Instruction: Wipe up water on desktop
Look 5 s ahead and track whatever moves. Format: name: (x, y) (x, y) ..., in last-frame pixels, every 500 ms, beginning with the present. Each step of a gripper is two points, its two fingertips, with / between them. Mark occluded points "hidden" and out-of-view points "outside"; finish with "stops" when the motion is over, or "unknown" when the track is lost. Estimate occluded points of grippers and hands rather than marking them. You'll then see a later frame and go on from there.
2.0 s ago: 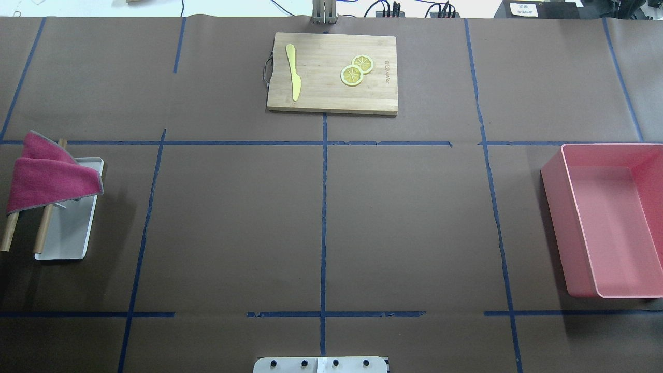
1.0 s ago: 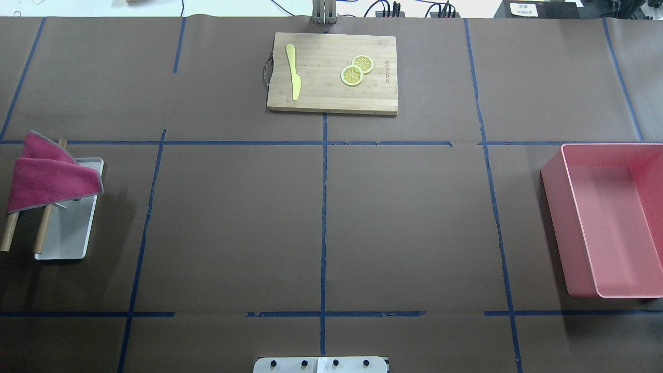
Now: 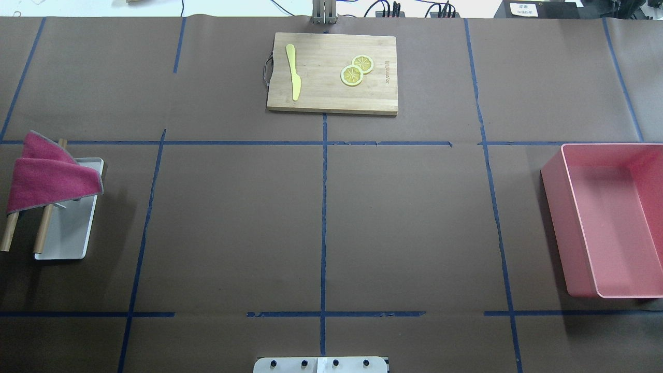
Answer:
pink cloth: (49, 176) (49, 176) (49, 176) (49, 176) (47, 175) (44, 175) (40, 174) (86, 167) (146, 156) (207, 145) (237, 152)
robot's left gripper: outside outside outside/(30, 156) (8, 162)/(40, 163) (21, 167)/(28, 167) (22, 166)/(24, 166) (20, 163)/(22, 163) (38, 144)/(41, 144) (114, 123)/(116, 121) (182, 122)/(184, 120) (216, 126)/(218, 123)
robot's right gripper: outside outside outside outside outside outside outside outside (607, 110)/(634, 87) (502, 109)/(526, 81) (427, 123)/(449, 89)

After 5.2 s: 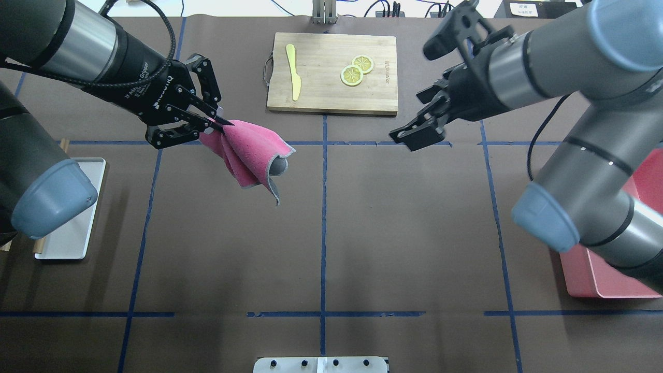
pink cloth: (250, 154) (265, 156) (277, 155) (285, 163) (292, 170) (293, 169) (293, 167) (293, 166) (305, 168) (335, 179) (367, 193)
robot's left gripper: (228, 130)/(230, 127) (245, 132)/(247, 129) (257, 130)/(258, 127) (266, 139)/(267, 136) (273, 147)/(274, 144) (278, 147)/(279, 144) (280, 146)/(282, 143) (278, 150)/(284, 138) (252, 156)/(281, 104) (195, 152)/(228, 110) (127, 156)/(168, 133)
robot's right gripper: (392, 138)/(415, 102) (337, 171)/(362, 130) (313, 181)/(339, 137) (297, 189)/(325, 144) (294, 188)/(322, 143) (294, 186)/(320, 144) (297, 178)/(311, 156) (307, 169)/(309, 167) (317, 171)/(319, 169) (345, 179)/(346, 177) (370, 195)/(372, 194)

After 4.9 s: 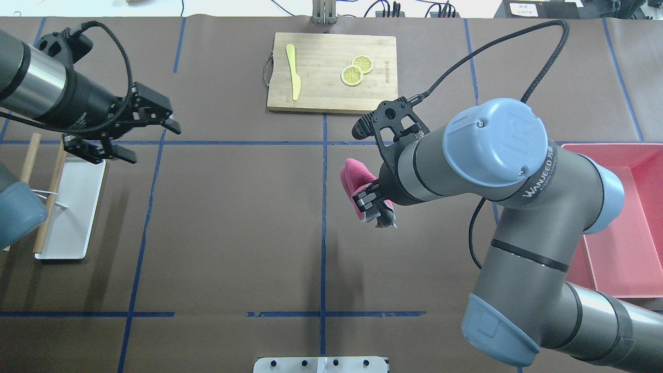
pink cloth: (364, 191) (388, 204) (397, 210) (393, 219) (386, 225) (403, 219) (416, 215) (425, 214) (413, 217) (373, 227) (360, 225)
robot's left gripper: (137, 156)/(177, 130) (38, 141)/(84, 140) outside outside outside outside stops
robot's right gripper: (367, 193)/(369, 192) (387, 204)/(389, 204) (395, 207)/(397, 207) (390, 214)/(392, 214) (388, 219)/(390, 219) (407, 215)/(409, 215) (442, 207)/(444, 206) (454, 205)/(456, 204) (425, 212)/(427, 212) (376, 222)/(378, 222) (363, 221)/(366, 221)

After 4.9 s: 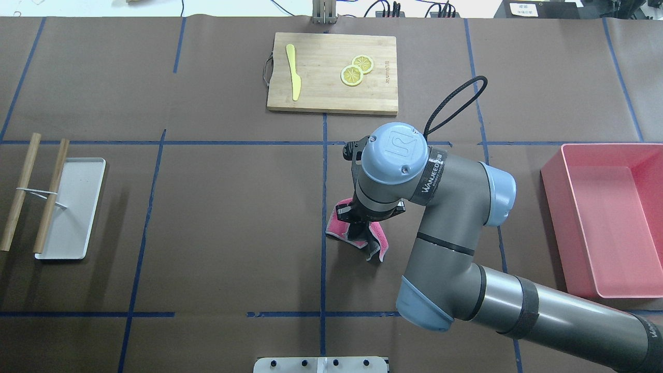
pink cloth: (357, 229) (377, 201) (423, 149) (518, 119) (617, 144) (640, 183) (606, 209) stops
robot's right gripper: (363, 222)/(366, 221) (378, 193)/(380, 192) (427, 136)/(429, 136) (528, 106)/(530, 106) (647, 144)/(649, 143) outside outside outside outside outside outside

